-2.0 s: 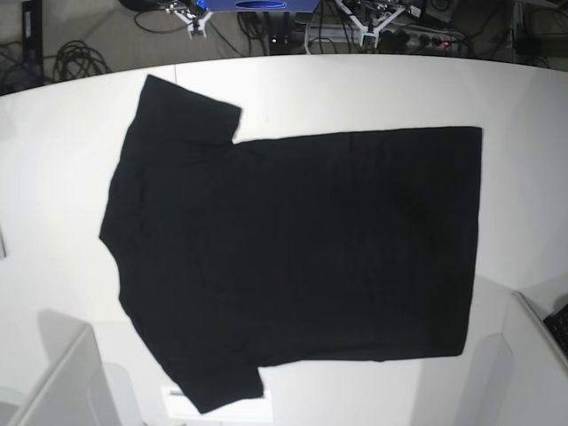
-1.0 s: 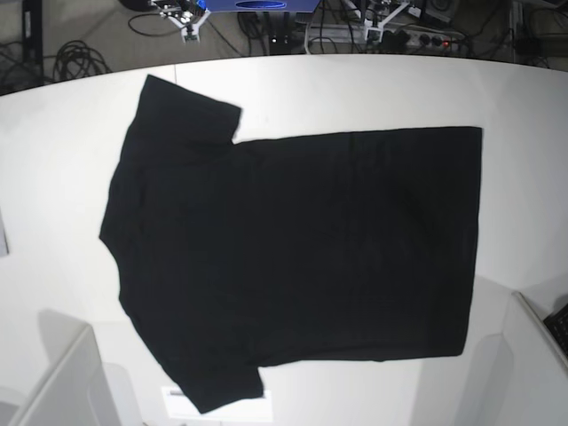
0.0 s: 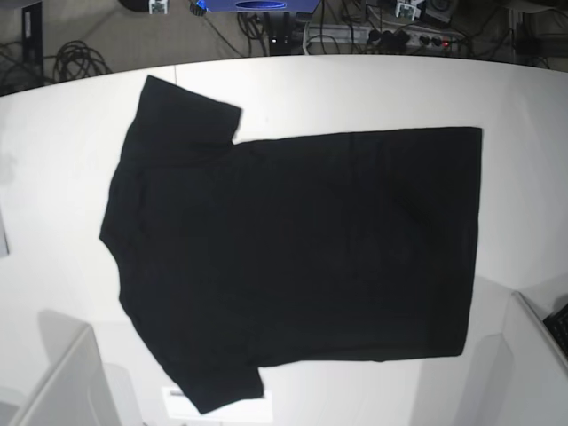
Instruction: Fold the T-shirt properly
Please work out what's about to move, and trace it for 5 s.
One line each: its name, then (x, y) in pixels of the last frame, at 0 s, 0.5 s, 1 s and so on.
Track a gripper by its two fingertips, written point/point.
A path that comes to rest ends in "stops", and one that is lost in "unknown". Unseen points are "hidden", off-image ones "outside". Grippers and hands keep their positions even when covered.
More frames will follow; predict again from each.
robot's left gripper: (400, 2)/(400, 2) (398, 12)/(398, 12) (398, 26)/(397, 26) (415, 66)/(407, 63) (477, 100)/(443, 101) (475, 108)/(442, 109) (488, 110)/(456, 112) (494, 119)/(470, 129) (496, 116)/(479, 134) (485, 137)/(468, 154) (468, 150)/(463, 156)
robot's right gripper: outside (149, 2)/(148, 2) (92, 51)/(91, 51) (113, 111)/(89, 103) (103, 140)/(79, 127) (136, 137)/(113, 127) (163, 142)/(139, 133) (165, 136)/(164, 136) stops

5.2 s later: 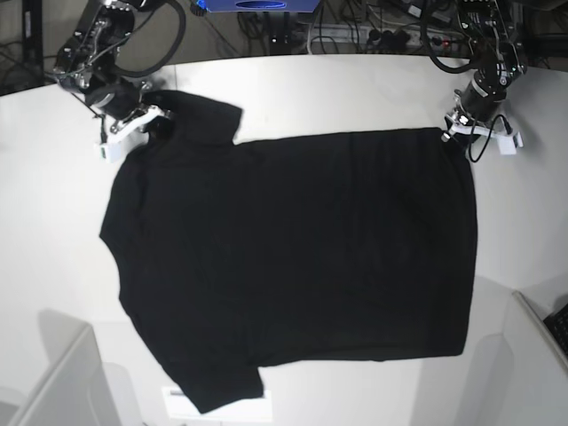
black T-shirt: (284, 247) (279, 222) (276, 205) (276, 209) (278, 223) (279, 233) (280, 239) (280, 244) stops
robot's left gripper: (452, 153)/(451, 153) (460, 132)/(459, 133) (454, 105)/(453, 106) (450, 129)/(449, 130) (446, 149)/(445, 150) (455, 167)/(454, 167) (461, 170)/(460, 171) (463, 186)/(463, 187) (462, 187)/(461, 188) (473, 185)/(459, 206) (502, 145)/(485, 166)
robot's right gripper: (163, 136)/(162, 136) (151, 110)/(150, 110) (143, 94)/(142, 93) (148, 134)/(147, 134) (141, 175)/(140, 175) (150, 200)/(149, 199) (153, 222)/(152, 222) (163, 239)/(162, 238) (158, 246)/(157, 245) (135, 243)/(119, 231) (96, 199)/(81, 181)

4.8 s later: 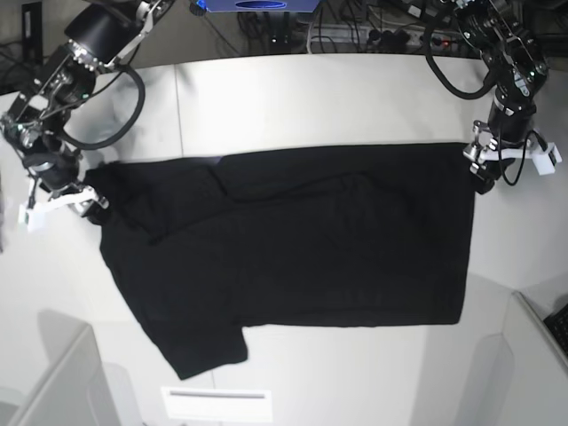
black T-shirt: (280, 244) (280, 244) (280, 244) (279, 242) (278, 237) (277, 233) (279, 206) (285, 181) (285, 176) stops
robot's left gripper: (498, 173)/(479, 195) (483, 132)/(469, 154) (478, 155)/(467, 177) (478, 163)/(468, 183) (468, 168)/(468, 170) (475, 164)/(474, 166) (480, 126)/(479, 128) (489, 98)/(488, 99) (490, 95)/(489, 97) (510, 87)/(490, 109) (551, 112)/(524, 133)
robot's right gripper: (98, 229)/(82, 216) (105, 175)/(92, 155) (110, 180)/(99, 159) (96, 195)/(87, 174) (97, 187)/(94, 181) (85, 182)/(84, 180) (86, 147)/(85, 146) (90, 122)/(88, 121) (96, 111)/(95, 110) (78, 107)/(64, 89) (93, 152)/(78, 140)

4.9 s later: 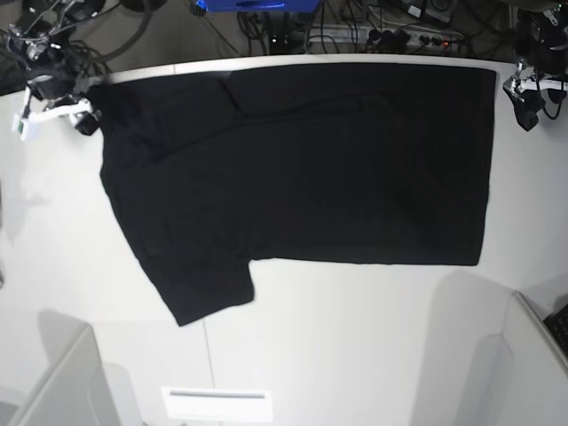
robot's left gripper: (552, 106)/(526, 129) (539, 129)/(529, 137) (535, 134)/(535, 134) (538, 135)/(538, 135) (538, 135)/(538, 135) (540, 133)/(535, 136) (566, 195)/(543, 218) (511, 264)/(479, 276) (486, 268)/(454, 278) (481, 263)/(465, 268) (471, 266)/(470, 266)
robot's right gripper: (85, 137)/(68, 122) (121, 235)/(107, 230) (122, 296)/(121, 295) (157, 316)/(129, 303) (172, 298)/(142, 289) (172, 292)/(156, 289) (166, 288)/(165, 288) stops

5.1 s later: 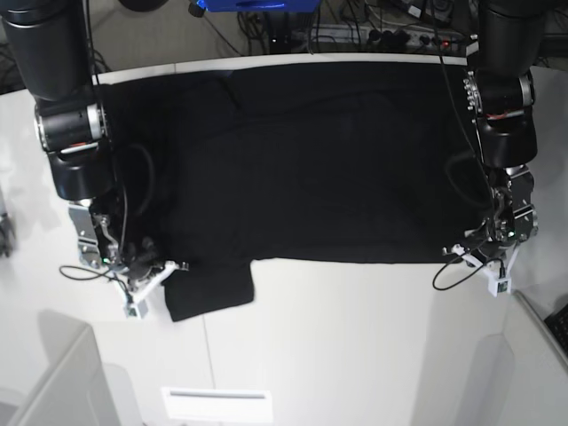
black T-shirt: (285, 174) (285, 173) (285, 173) (285, 171) (285, 170) (286, 160) (287, 152) (288, 145) (288, 138) (288, 130) (289, 126)
robot's left gripper: (467, 264)/(466, 264) (480, 259)/(479, 259) (483, 263)/(482, 263) (487, 264)/(485, 264) (478, 258)/(477, 259) (494, 245)/(493, 245) (492, 243)/(491, 243) (501, 228)/(499, 228) (497, 197)/(496, 197) (493, 175)/(492, 175) (506, 175)/(505, 176)
robot's right gripper: (167, 287)/(166, 287) (163, 287)/(163, 287) (161, 298)/(161, 298) (157, 287)/(157, 287) (155, 281)/(155, 281) (139, 263)/(139, 263) (120, 260)/(119, 260) (119, 236)/(118, 236) (126, 208)/(125, 208) (107, 193)/(106, 193) (120, 164)/(119, 164)

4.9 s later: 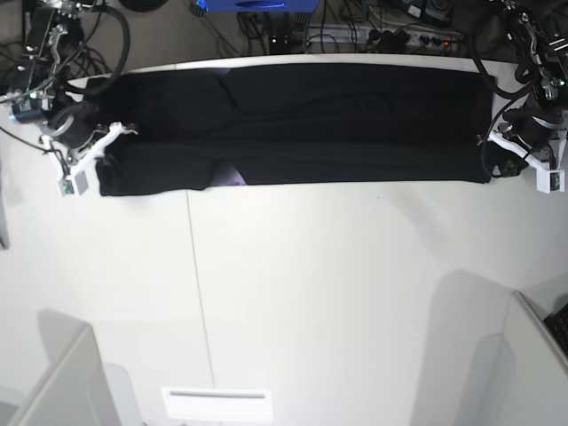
black T-shirt: (289, 126) (290, 124) (290, 122) (290, 124) (290, 139) (290, 155) (290, 166) stops
robot's left gripper: (502, 176)/(501, 176) (501, 156)/(500, 156) (499, 139)/(497, 139) (519, 133)/(485, 135) (487, 135)/(487, 135) (477, 140)/(477, 140) (483, 174)/(483, 174) (523, 168)/(523, 168) (526, 142)/(493, 155) (497, 157)/(461, 163) (479, 160)/(471, 161)
robot's right gripper: (116, 168)/(115, 168) (121, 145)/(120, 145) (122, 142)/(121, 142) (108, 136)/(89, 134) (128, 139)/(127, 139) (126, 154)/(125, 154) (123, 183)/(122, 183) (124, 205)/(123, 205) (149, 194)/(148, 195) (151, 187)/(151, 187) (153, 188)/(153, 188)

